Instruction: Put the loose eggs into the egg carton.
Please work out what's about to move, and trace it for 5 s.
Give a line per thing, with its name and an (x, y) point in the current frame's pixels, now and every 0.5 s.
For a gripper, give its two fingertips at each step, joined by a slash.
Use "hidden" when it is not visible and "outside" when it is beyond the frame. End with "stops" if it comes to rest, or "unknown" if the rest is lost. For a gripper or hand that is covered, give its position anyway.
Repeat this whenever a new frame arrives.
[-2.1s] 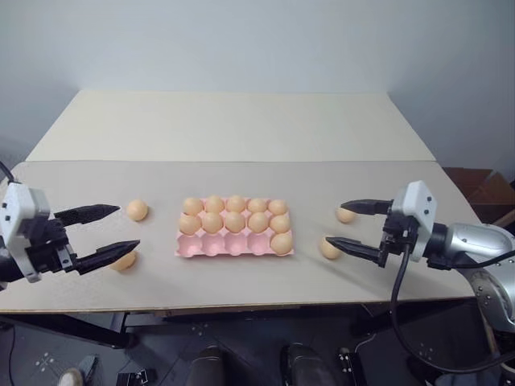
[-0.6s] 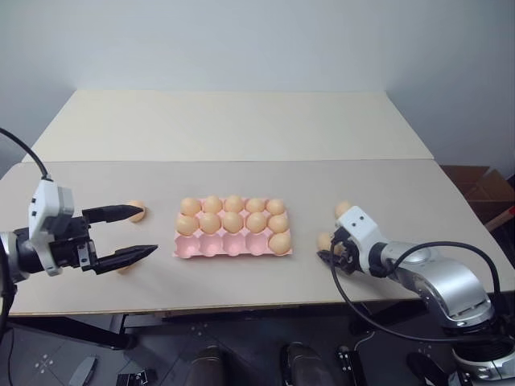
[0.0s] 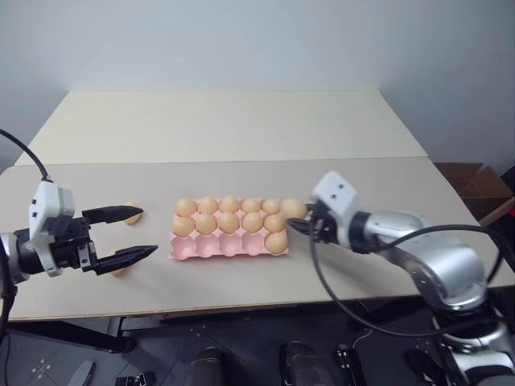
tan egg: (294, 210) (251, 232) (257, 243) stops
tan egg: hidden (341, 211) hidden (341, 211) (342, 209) (329, 205) (274, 197) (250, 223) (231, 243) stops
left gripper: (144, 211)/(159, 246) (145, 211)/(159, 248) (141, 211)/(156, 247) (122, 233)/(139, 266) (132, 222)/(147, 257) (140, 214)/(154, 250) (139, 214)/(153, 250) (136, 213)/(150, 249) (127, 219)/(143, 250) (95, 243)/(119, 261) (93, 254)/(123, 260)
right gripper: (296, 207)/(286, 221) (256, 229)/(247, 245) (311, 193)/(292, 224) (366, 226)/(352, 259) (353, 206)/(341, 233) (327, 190)/(316, 210) (283, 184)/(266, 203) (292, 186)/(274, 211) (307, 191)/(289, 222) (337, 205)/(323, 236) (331, 203)/(315, 236)

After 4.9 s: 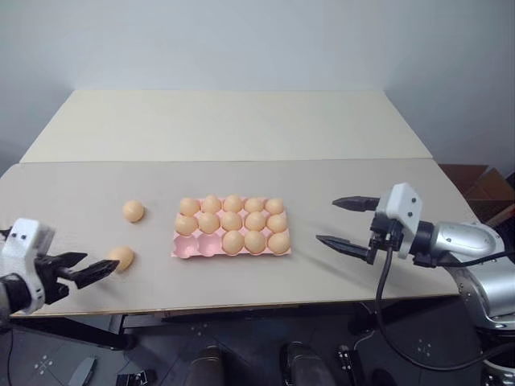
tan egg: (120, 259) (118, 258) (153, 250) (197, 240) (207, 240) stops
tan egg: (134, 211) (134, 211) (134, 211) (134, 211) (130, 209) (134, 211) (140, 209) (136, 211) (141, 210) (164, 215) (184, 236)
left gripper: (88, 254)/(120, 261) (113, 252)/(135, 257) (150, 241)/(168, 252) (199, 228)/(211, 246) (198, 205)/(211, 234) (77, 224)/(105, 249) (87, 219)/(120, 230) (145, 204)/(159, 207) (148, 205)/(157, 210) (179, 207)/(185, 222) (187, 211)/(192, 235)

